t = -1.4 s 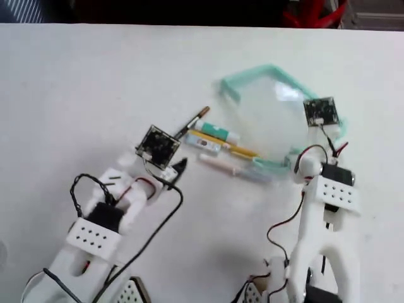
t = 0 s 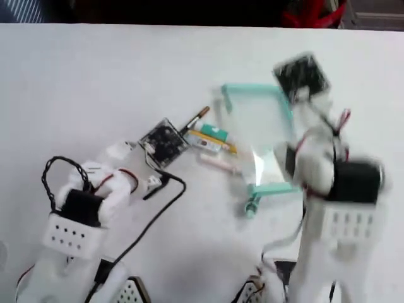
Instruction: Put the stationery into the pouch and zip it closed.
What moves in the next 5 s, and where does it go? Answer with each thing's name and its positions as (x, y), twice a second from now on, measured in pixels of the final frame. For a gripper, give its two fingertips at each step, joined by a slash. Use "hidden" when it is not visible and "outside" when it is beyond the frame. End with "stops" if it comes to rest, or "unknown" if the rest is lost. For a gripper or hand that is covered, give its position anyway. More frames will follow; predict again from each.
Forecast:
clear pouch with teal trim: (263, 140) (265, 140) (267, 139) (268, 139) (265, 134) (269, 134) (268, 116) (256, 119) (234, 137) (213, 155) (202, 167)
left gripper: (165, 144)/(177, 167) (158, 143)/(173, 162) (150, 142)/(169, 158) (143, 141)/(165, 153) (143, 141)/(165, 153) (143, 141)/(165, 153) (169, 145)/(194, 178) (178, 144)/(203, 187) (174, 139)/(200, 185) (170, 134)/(196, 183) (170, 141)/(194, 186)
right gripper: (288, 144)/(298, 139) (273, 155)/(283, 150) (258, 166)/(267, 161) (242, 177)/(252, 172) (244, 170)/(253, 167) (261, 164)/(271, 160) (269, 121)/(278, 116) (253, 114)/(265, 106) (221, 131)/(236, 120) (189, 148)/(208, 133) (182, 157)/(198, 144)

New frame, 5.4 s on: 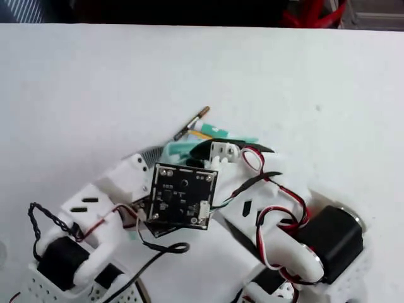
clear pouch with teal trim: (194, 177) (193, 174) (189, 168) (185, 166) (180, 162) (177, 158) (176, 154) (176, 153) (176, 153) (178, 155) (181, 161)
left gripper: (170, 147)/(193, 188) (177, 153)/(198, 185) (177, 154)/(196, 177) (181, 160)/(195, 179) (174, 160)/(186, 178) (163, 160)/(176, 177) (158, 161)/(173, 177) (157, 162)/(171, 178) (156, 162)/(171, 178) (158, 162)/(172, 179) (160, 162)/(176, 183)
right gripper: (177, 164)/(190, 153) (179, 159)/(191, 150) (181, 157)/(192, 148) (186, 155)/(195, 147) (189, 153)/(198, 145) (193, 146)/(204, 137) (186, 162)/(218, 140) (174, 177)/(212, 144) (167, 184)/(203, 141) (166, 184)/(193, 145) (168, 182)/(184, 163)

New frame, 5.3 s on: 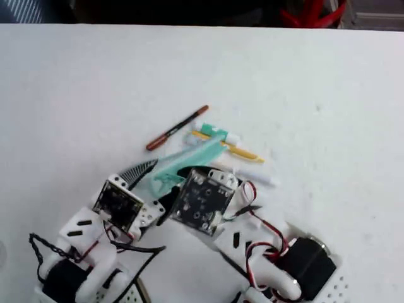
clear pouch with teal trim: (184, 166) (182, 160) (179, 156) (176, 153) (172, 150) (148, 135) (119, 128) (112, 129) (121, 131) (135, 135) (140, 139)
yellow pen: (227, 146) (227, 146) (227, 146) hidden (227, 146) (227, 146) (227, 146) (227, 146) (228, 147) (232, 148) (195, 94)
green and white glue stick: (217, 133) (217, 133) (217, 133) (217, 133) hidden (217, 133) (217, 133) (217, 133) (219, 128) (221, 120) hidden
left gripper: (158, 159)/(181, 186) (163, 164)/(177, 181) (160, 163)/(172, 178) (156, 162)/(169, 175) (156, 155)/(167, 168) (132, 140)/(147, 144) (102, 138)/(119, 133) (96, 140)/(111, 134) (104, 141)/(120, 136) (118, 144)/(136, 138) (121, 147)/(145, 143)
right gripper: (169, 184)/(177, 173) (172, 180)/(178, 167) (186, 162)/(194, 149) (197, 131)/(205, 122) (210, 130)/(231, 108) (213, 145)/(263, 110) (223, 137)/(260, 118) (231, 144)/(249, 130) (237, 153)/(248, 141) (244, 155)/(248, 148) (198, 121)/(209, 114)

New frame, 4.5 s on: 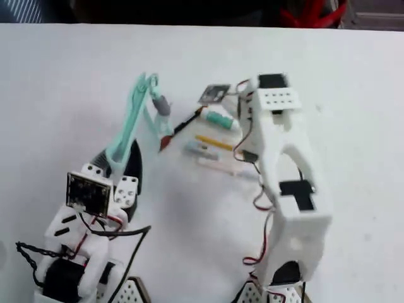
clear pouch with teal trim: (135, 135) (140, 139) (145, 143) (139, 147) (139, 147) (139, 147) (138, 146) (141, 147) (141, 148) (133, 148) (131, 148)
yellow pen: (232, 148) (195, 94) (159, 41) (120, 49) (106, 59) (104, 55) (115, 74) (136, 94) (135, 121) (143, 146) (145, 150)
left gripper: (118, 144)/(136, 138) (121, 147)/(145, 143) (123, 150)/(153, 148) (115, 150)/(147, 149) (114, 150)/(146, 150) (113, 150)/(146, 150) (113, 149)/(145, 149) (114, 149)/(148, 147) (115, 148)/(150, 143) (106, 145)/(142, 140) (106, 143)/(140, 139)
right gripper: (244, 155)/(248, 148) (198, 121)/(209, 114) (152, 86)/(169, 80) (123, 92)/(137, 88) (116, 98)/(127, 93) (112, 94)/(123, 88) (120, 108)/(130, 103) (130, 124)/(142, 118) (128, 137)/(147, 120) (168, 111)/(194, 91) (196, 114)/(219, 95)

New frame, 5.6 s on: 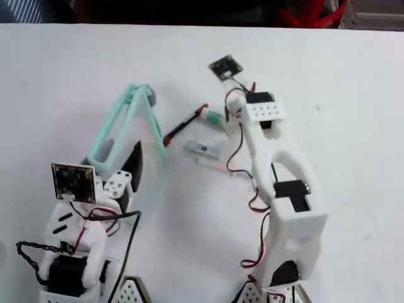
green and white glue stick: (222, 121) (217, 117) (214, 115) (211, 113) hidden hidden (152, 87) (98, 100) (109, 92) hidden hidden
left gripper: (108, 141)/(140, 140) (108, 141)/(141, 141) (109, 141)/(141, 141) (109, 141)/(141, 141) (109, 141)/(142, 142) (109, 141)/(142, 142) (109, 141)/(142, 142) (109, 141)/(142, 142) (110, 141)/(144, 143) (112, 142)/(145, 143) (113, 142)/(147, 144)
right gripper: (222, 128)/(238, 110) (219, 134)/(232, 114) (216, 129)/(228, 112) (209, 118)/(218, 109) (213, 95)/(223, 86) (205, 80)/(217, 70) (144, 95)/(162, 81) (83, 103)/(101, 86) (96, 95)/(116, 82) (104, 103)/(126, 87) (111, 112)/(137, 92)

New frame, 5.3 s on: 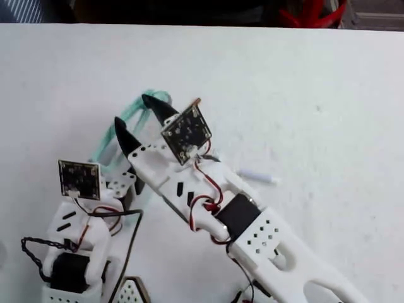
clear pouch with teal trim: (134, 149) (134, 148) (134, 148) (130, 147) (126, 146) (126, 146) (126, 147) (124, 149) (122, 148) (127, 148) (131, 149)
yellow pen: hidden (150, 150) (150, 150) (148, 153) (146, 156) (146, 156) (145, 156) (142, 156) (142, 155) (145, 154) (147, 153)
brown and black marker: (173, 126) (173, 126) (173, 126) (176, 124) (182, 126) (198, 140) (197, 140) (196, 137) (196, 127) (208, 107) (218, 90)
small light blue eraser: (202, 150) (202, 150) (202, 150) (202, 150) (203, 150) (205, 149) (205, 149) (204, 152) (204, 162) stops
left gripper: (114, 143)/(148, 145) (115, 143)/(149, 145) (115, 143)/(149, 145) (109, 143)/(142, 143) (104, 143)/(137, 141) (104, 143)/(137, 141) (103, 143)/(136, 141) (100, 144)/(134, 141) (99, 144)/(133, 140) (108, 144)/(140, 143) (115, 144)/(146, 145)
right gripper: (116, 117)/(143, 95) (188, 76)/(219, 64) (203, 83)/(230, 76) (191, 105)/(213, 97) (186, 125)/(202, 116) (197, 135)/(209, 127) (177, 142)/(186, 131) (179, 142)/(184, 133) (185, 127)/(191, 120) (199, 102)/(207, 95) (210, 82)/(220, 74)

